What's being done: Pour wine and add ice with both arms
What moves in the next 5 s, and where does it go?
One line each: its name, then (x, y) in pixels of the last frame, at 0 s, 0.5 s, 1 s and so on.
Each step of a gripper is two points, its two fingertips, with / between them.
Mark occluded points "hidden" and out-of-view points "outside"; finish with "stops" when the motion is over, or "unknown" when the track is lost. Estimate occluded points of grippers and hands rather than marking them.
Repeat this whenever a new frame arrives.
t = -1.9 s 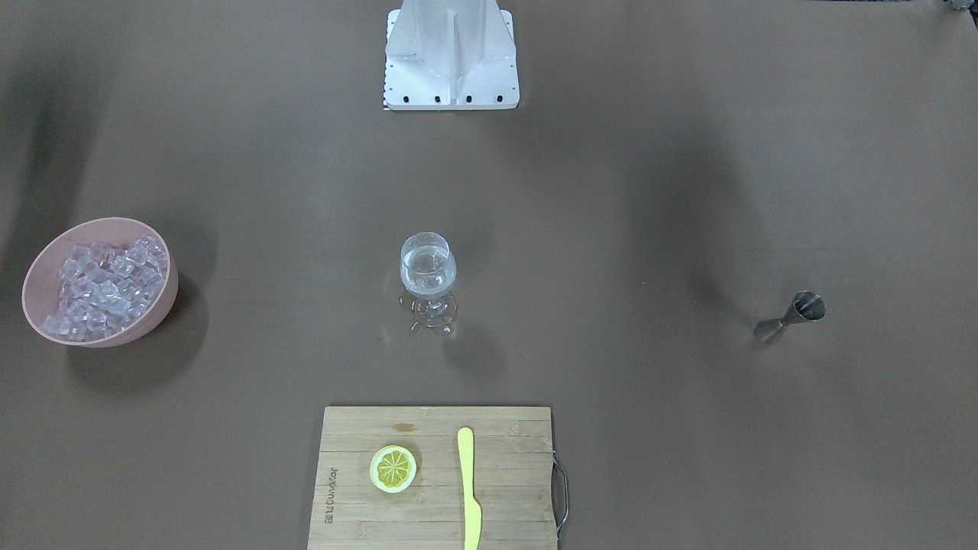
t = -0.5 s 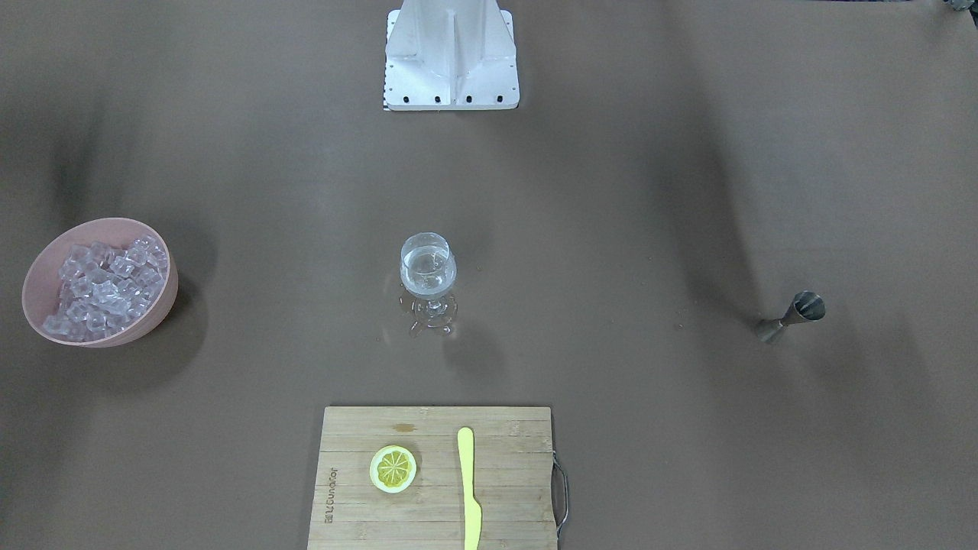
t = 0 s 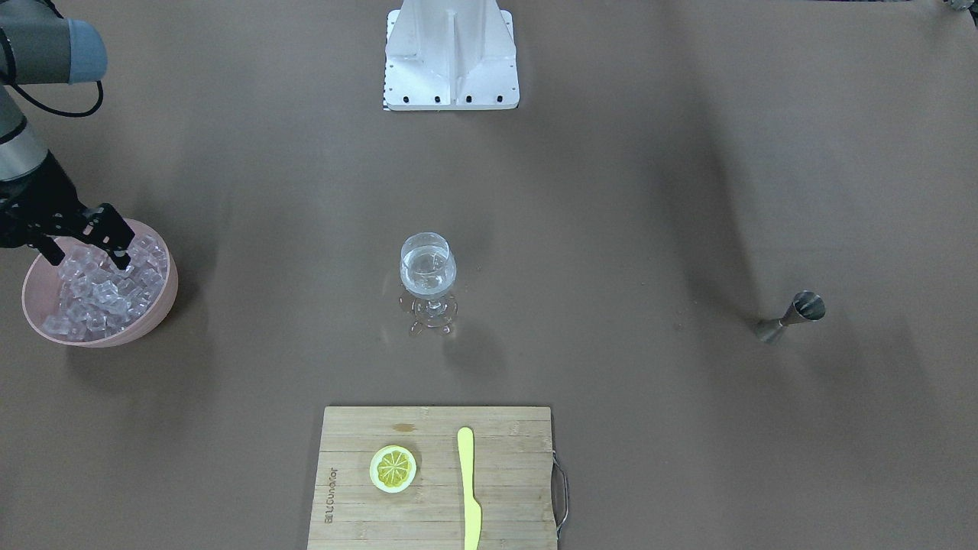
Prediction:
clear ice cube: (105, 290) (105, 290) (105, 290) (105, 290) (117, 288) (144, 283) (172, 278) (293, 250) (377, 241) (400, 255) (424, 268)
robot's right gripper: (132, 268)/(71, 264) (154, 270)/(90, 275) (139, 274)/(73, 285) (134, 285)/(83, 295) (132, 291)/(92, 299) (120, 293)/(100, 298) (155, 281)/(134, 288) (313, 249)/(294, 256) (415, 226)/(397, 232) (433, 231)/(414, 236) (432, 237)/(412, 242)

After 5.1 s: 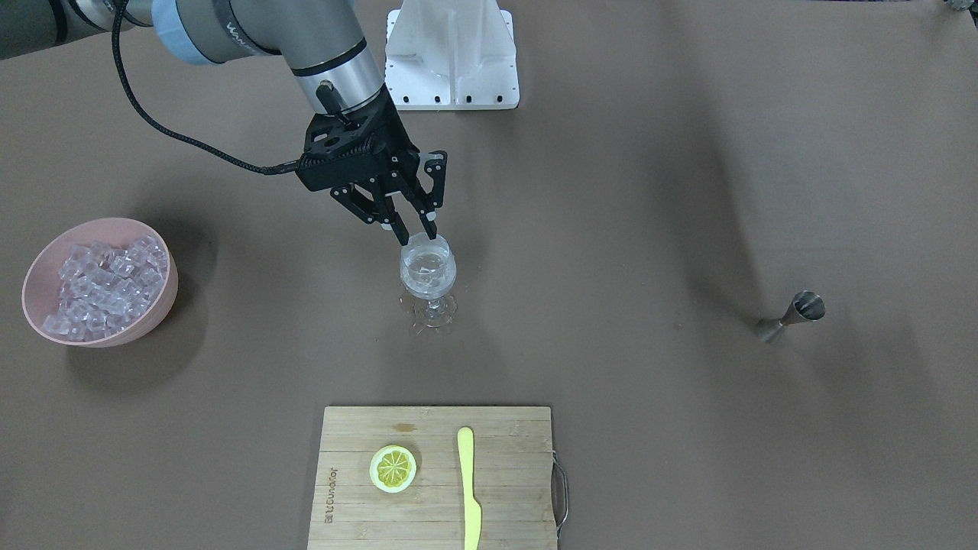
robot's right gripper: (433, 238)/(411, 243) (449, 227)/(390, 241) (420, 233)/(356, 243) (247, 232)/(178, 239) (4, 239)/outside outside outside outside outside stops

